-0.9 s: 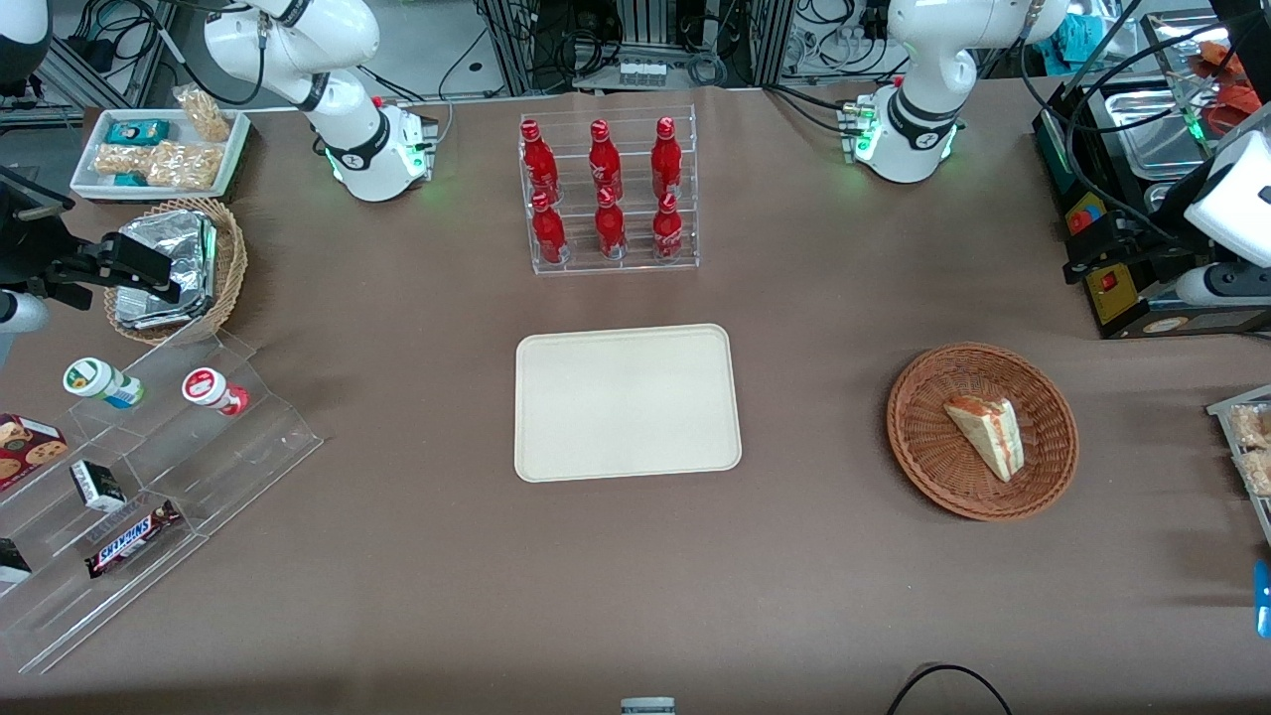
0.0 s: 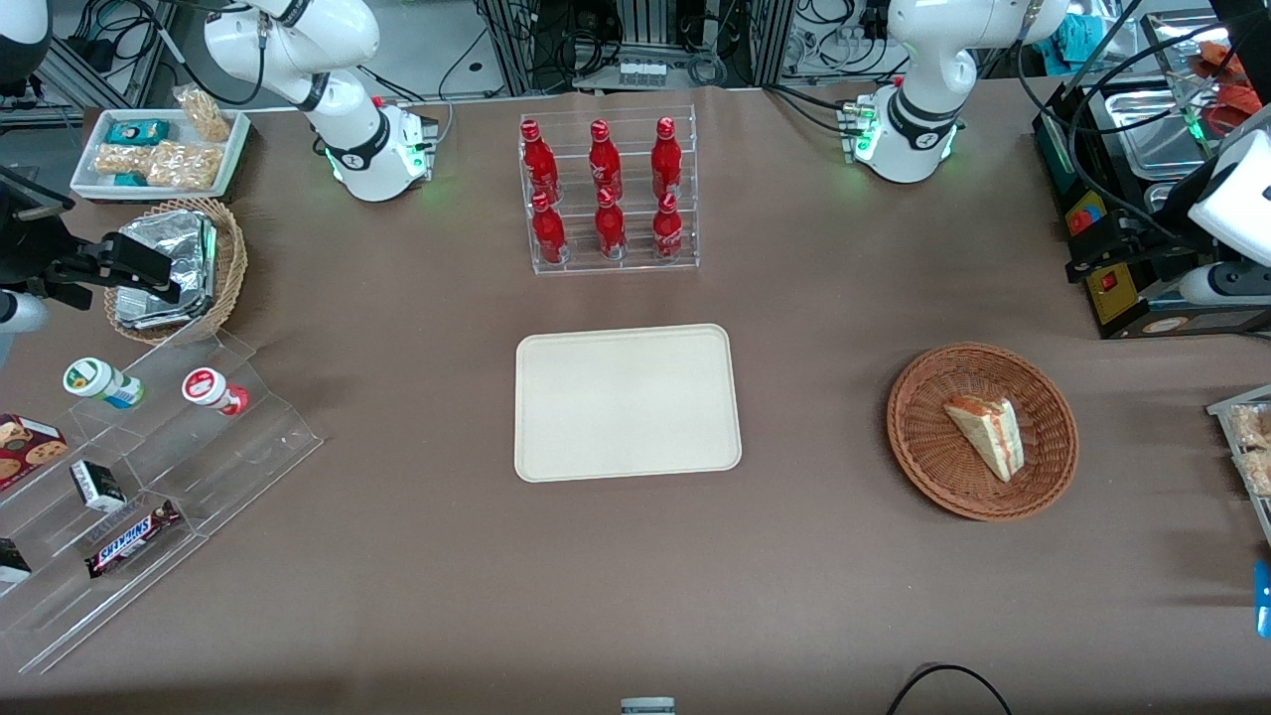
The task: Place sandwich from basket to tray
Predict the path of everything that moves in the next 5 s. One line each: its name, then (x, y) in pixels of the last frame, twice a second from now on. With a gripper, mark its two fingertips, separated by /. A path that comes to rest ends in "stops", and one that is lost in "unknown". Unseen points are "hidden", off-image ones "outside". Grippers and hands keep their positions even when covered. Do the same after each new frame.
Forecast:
triangular sandwich: (987, 433) (987, 433) (987, 433) (987, 433) (987, 433) (987, 433) (963, 428) (848, 431) (694, 418) (633, 399) (620, 393)
gripper: (1073, 275)/(1157, 272) (1066, 266)/(1150, 264) (1029, 293)/(1103, 290) (990, 378)/(1052, 373) (987, 427)/(1037, 405) (974, 434)/(1008, 407) (968, 415)/(983, 406) (846, 409)/(856, 408) (682, 392)/(691, 390) (620, 377)/(629, 376) (607, 380)/(632, 376)

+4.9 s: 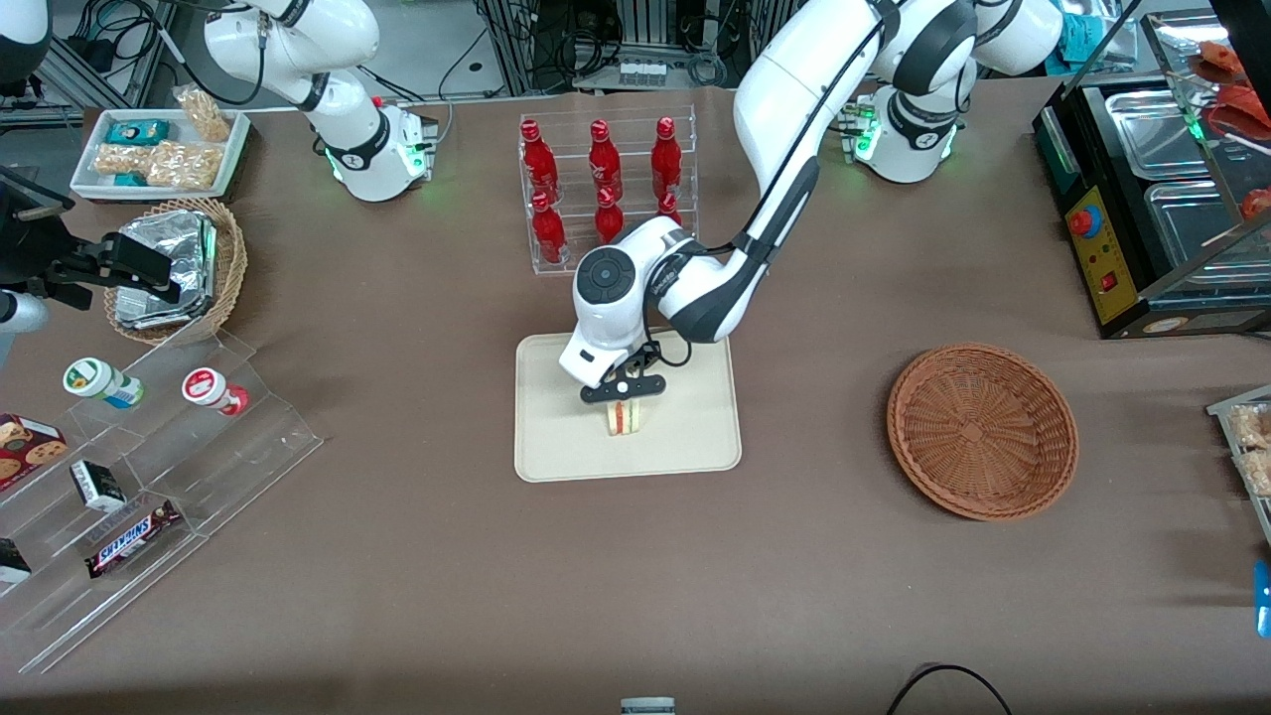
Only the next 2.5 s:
gripper: (613, 378)/(629, 375) (610, 375)/(665, 363) (737, 395)/(795, 374) (874, 358)/(942, 345) (972, 305)/(1048, 299) (1040, 287)/(1124, 286)

